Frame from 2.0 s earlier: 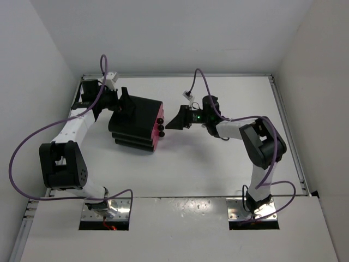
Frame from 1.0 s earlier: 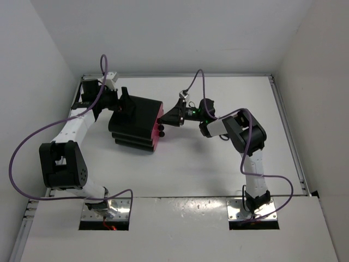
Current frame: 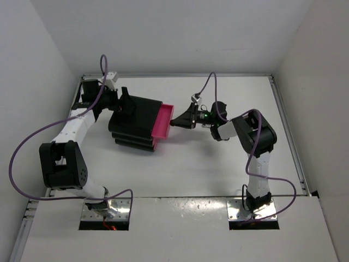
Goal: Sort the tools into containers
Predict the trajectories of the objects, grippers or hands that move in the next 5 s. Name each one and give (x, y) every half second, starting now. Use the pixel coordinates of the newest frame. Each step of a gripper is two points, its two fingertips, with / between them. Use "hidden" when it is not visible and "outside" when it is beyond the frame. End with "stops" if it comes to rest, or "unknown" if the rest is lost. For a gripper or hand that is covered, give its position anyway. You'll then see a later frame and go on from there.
silver wrench: (215, 128) (215, 128) (215, 128) (215, 128) (215, 128) (215, 128) (215, 128) (215, 128) (215, 127) (207, 110) (166, 96)
robot's left gripper: (122, 106)/(136, 108) (122, 106)/(136, 108) (122, 106)/(136, 108) (120, 104)/(135, 106) (120, 104)/(135, 107) (119, 105)/(135, 107) (120, 105)/(135, 107) (120, 105)/(135, 107) (120, 105)/(135, 107) (97, 107)/(115, 105) (83, 104)/(101, 99)
robot's right gripper: (174, 122)/(174, 123) (180, 125)/(180, 127) (183, 125)/(184, 129) (213, 114)/(216, 113) (222, 125)/(226, 122) (216, 127)/(218, 124) (217, 128)/(219, 124) (217, 129)/(219, 126) (217, 128)/(217, 128) (214, 112)/(214, 112) (163, 97)/(164, 96)

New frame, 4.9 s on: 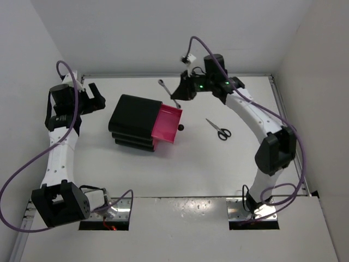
silver wrench: (170, 94) (147, 105) (136, 109) stops
black-handled scissors: (220, 130) hidden hidden hidden (220, 130) (220, 130) (220, 130) (220, 130) (220, 130) (221, 132) (214, 101)
robot's left gripper: (85, 103)/(103, 99) (79, 111)/(97, 104) (80, 115)/(97, 108) (81, 116)/(99, 109) (82, 117)/(99, 111) (89, 120)/(105, 114) stops
robot's right gripper: (171, 97)/(172, 96) (141, 109)/(141, 108) (137, 109)/(138, 109) (134, 111)/(141, 105) (181, 79)/(189, 73) (231, 118)/(237, 114) (224, 130)/(228, 127) (222, 136)/(226, 133) (223, 135)/(227, 132) (227, 137)/(227, 137) (218, 107)/(219, 107)

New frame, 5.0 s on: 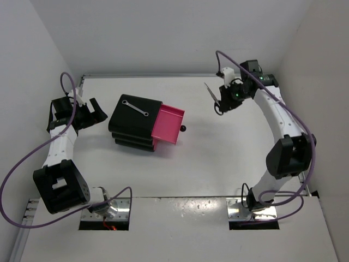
black-handled scissors: (215, 100) (180, 107) (175, 115) (177, 120) (172, 123) (170, 126) (172, 126) (171, 123) (170, 121) (171, 127) (171, 127)
robot's right gripper: (220, 109)/(221, 109) (181, 116)/(182, 115) (178, 122)/(179, 122) (183, 130)/(184, 129) (177, 132)/(178, 132) (172, 133)/(173, 134) (175, 132)/(176, 132) (173, 130)/(174, 130) (172, 126)/(173, 126) (171, 126)/(176, 126) (177, 107)/(182, 105)

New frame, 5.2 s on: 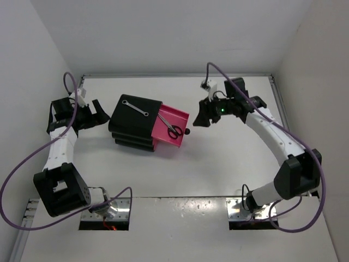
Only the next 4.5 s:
pink drawer with black knob: (170, 126) (170, 126) (170, 126) (170, 125) (168, 124) (162, 121) (156, 120) stops
black-handled scissors: (171, 127) (171, 127) (171, 127) (171, 127) (169, 126) (162, 123) hidden hidden hidden hidden
robot's left gripper: (93, 121)/(109, 117) (94, 101)/(109, 100) (107, 116)/(118, 114) (109, 116)/(120, 115) (115, 117)/(124, 116) (117, 118)/(126, 116) (117, 118)/(126, 117) (117, 117)/(126, 117) (96, 103)/(112, 104) (83, 120)/(101, 119)
robot's right gripper: (194, 124)/(199, 119) (198, 134)/(203, 128) (195, 135)/(198, 128) (187, 137)/(189, 129) (181, 136)/(183, 128) (172, 130)/(173, 121) (158, 130)/(159, 121) (158, 129)/(160, 121) (205, 105)/(215, 97) (227, 127)/(238, 126)

